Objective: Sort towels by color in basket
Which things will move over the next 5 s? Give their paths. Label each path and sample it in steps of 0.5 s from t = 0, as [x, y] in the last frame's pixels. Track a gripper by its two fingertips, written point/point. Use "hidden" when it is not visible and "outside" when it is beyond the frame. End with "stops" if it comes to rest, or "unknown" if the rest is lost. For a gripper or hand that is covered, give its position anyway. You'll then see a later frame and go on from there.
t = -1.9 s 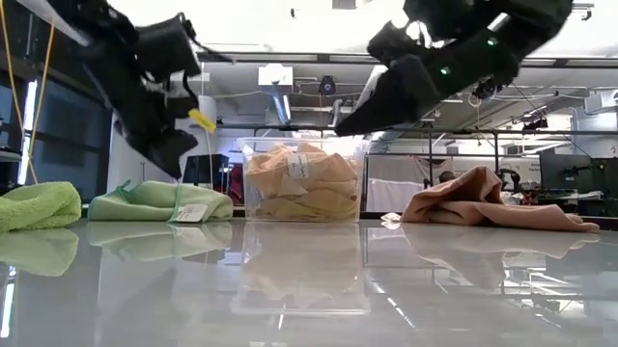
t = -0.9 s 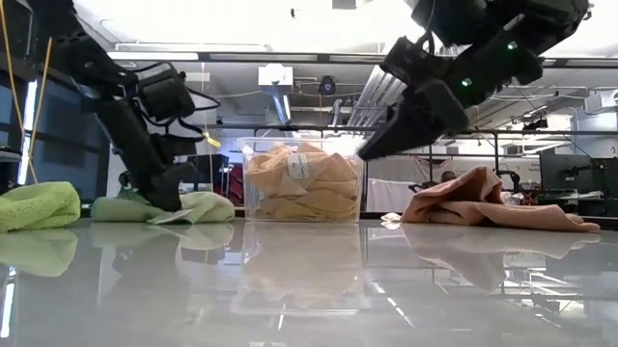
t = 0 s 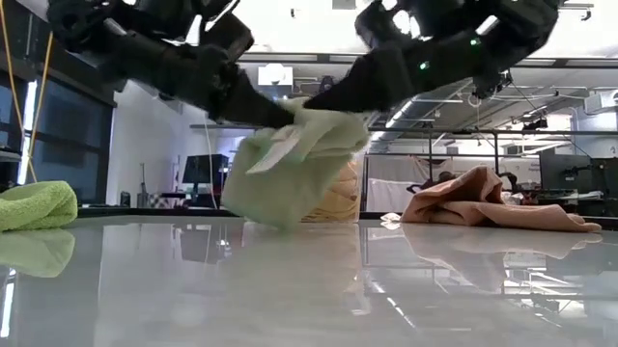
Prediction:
pale green towel: [293, 162] [353, 128] [413, 94] hidden hidden hidden hidden hidden hidden hidden hidden
robot's left gripper: [295, 124]/[295, 124] [305, 108]/[305, 108] [272, 114]/[274, 117] [266, 118]/[268, 122] [268, 116]/[269, 119] [275, 103]/[276, 108] [282, 84]/[283, 91] [281, 86]/[283, 93] [284, 77]/[287, 83] stops
robot's right gripper: [306, 107]/[307, 109] [312, 137]/[313, 137] [414, 64]/[412, 66] outside outside outside outside outside outside outside outside

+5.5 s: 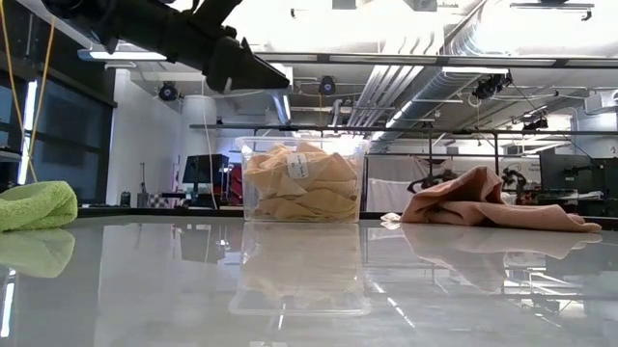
dusty pink towel: [488, 203] [488, 203] [488, 205] [490, 206] [490, 206] [491, 206] [491, 208] [471, 209] [396, 189] [396, 191] [405, 200]
robot's left gripper: [285, 79]/[288, 84] [285, 80]/[289, 82] [285, 81]/[289, 81] [286, 80]/[290, 80] [286, 81]/[290, 81] [281, 97]/[284, 97] [280, 100]/[284, 101] [280, 100]/[284, 100] [283, 83]/[284, 84] [279, 89]/[280, 90] [282, 90]/[283, 90]
robot's right gripper: outside [448, 122]/[459, 117] [441, 175]/[457, 170] [450, 197]/[460, 190] [453, 180]/[453, 179] [476, 159]/[483, 155] [480, 203]/[492, 196] [459, 203]/[459, 203] [361, 122]/[361, 122] [372, 117]/[379, 122] [414, 115]/[420, 124]

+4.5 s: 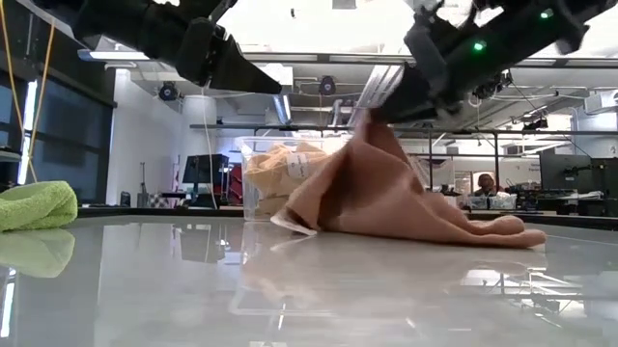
dusty pink towel: [396, 191] [405, 200] [395, 205] [385, 211] [380, 215] [354, 218] [362, 206] [323, 104] [306, 112] [304, 152] [304, 156]
robot's left gripper: [279, 89]/[280, 90] [282, 90]/[283, 90] [312, 162]/[314, 165] [296, 150]/[299, 155] [303, 151]/[307, 153] [312, 134]/[314, 135] [257, 44]/[266, 52] [204, 75]/[212, 78] [201, 91]/[210, 93] [207, 90]/[217, 90] [209, 85]/[219, 85]
robot's right gripper: [372, 117]/[379, 122] [414, 115]/[420, 124] [386, 156]/[395, 160] [396, 154]/[394, 161] [373, 179]/[372, 178] [351, 257]/[353, 252] [350, 188]/[351, 188] [327, 8]/[328, 10] [291, 98]/[292, 98] [307, 159]/[308, 160] [314, 135]/[316, 138]

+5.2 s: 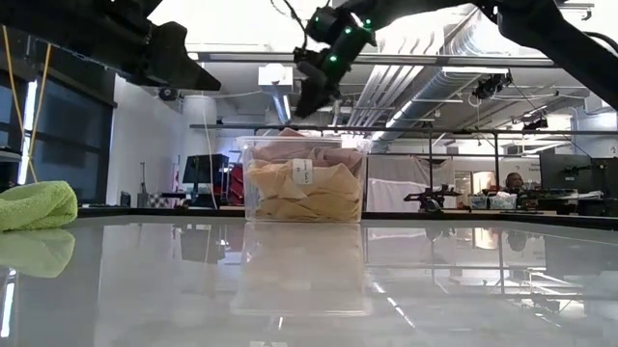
dusty pink towel: [304, 155] [304, 156] [305, 158] [306, 160] [307, 162] [313, 167] [314, 164] [312, 163] [307, 161] stops
robot's right gripper: [298, 114]/[303, 116] [290, 138]/[294, 138] [300, 166]/[302, 167] [307, 139]/[310, 140] [291, 123]/[295, 125] [301, 173]/[303, 174] [310, 125]/[312, 127] [330, 176]/[333, 176] [311, 137]/[314, 138] [315, 84]/[316, 87] [333, 83]/[332, 88]

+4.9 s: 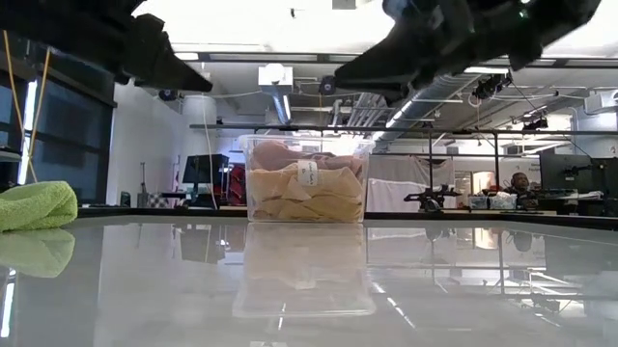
lime green towel: [31, 207] [31, 207] [44, 210] [132, 153] [177, 95] [358, 67] [575, 46] hidden hidden hidden hidden
robot's left gripper: [203, 86]/[210, 86] [52, 141]/[49, 140] [3, 224]/[3, 229] [170, 125]/[170, 125] [208, 51]/[208, 51] [217, 105]/[215, 107] [194, 148]/[193, 151] [204, 160]/[204, 165] [224, 145]/[225, 149] [227, 146]/[227, 150] [234, 111]/[229, 118]
robot's right gripper: [336, 77]/[335, 82] [286, 140]/[288, 149] [240, 149]/[244, 158] [196, 66]/[203, 73] [209, 42]/[220, 51] [260, 89]/[262, 89] outside outside outside outside outside

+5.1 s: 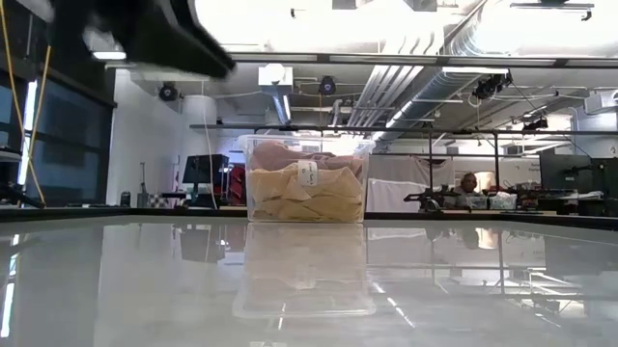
pale green towel: hidden hidden hidden [168, 193] [240, 143] [331, 80] [421, 17] [602, 20] [613, 57] [614, 63] hidden
robot's left gripper: [235, 73]/[229, 79] outside outside [170, 162]/[170, 162] [220, 120]/[220, 120] [214, 111]/[213, 114] [176, 131]/[179, 136] [173, 144]/[176, 148] [174, 141]/[177, 146] [179, 136]/[182, 140] [181, 133]/[184, 137]
robot's right gripper: outside [262, 17]/[262, 29] [291, 71]/[288, 82] [287, 69]/[285, 80] [244, 143]/[252, 149] [250, 173]/[251, 173] outside outside outside outside outside

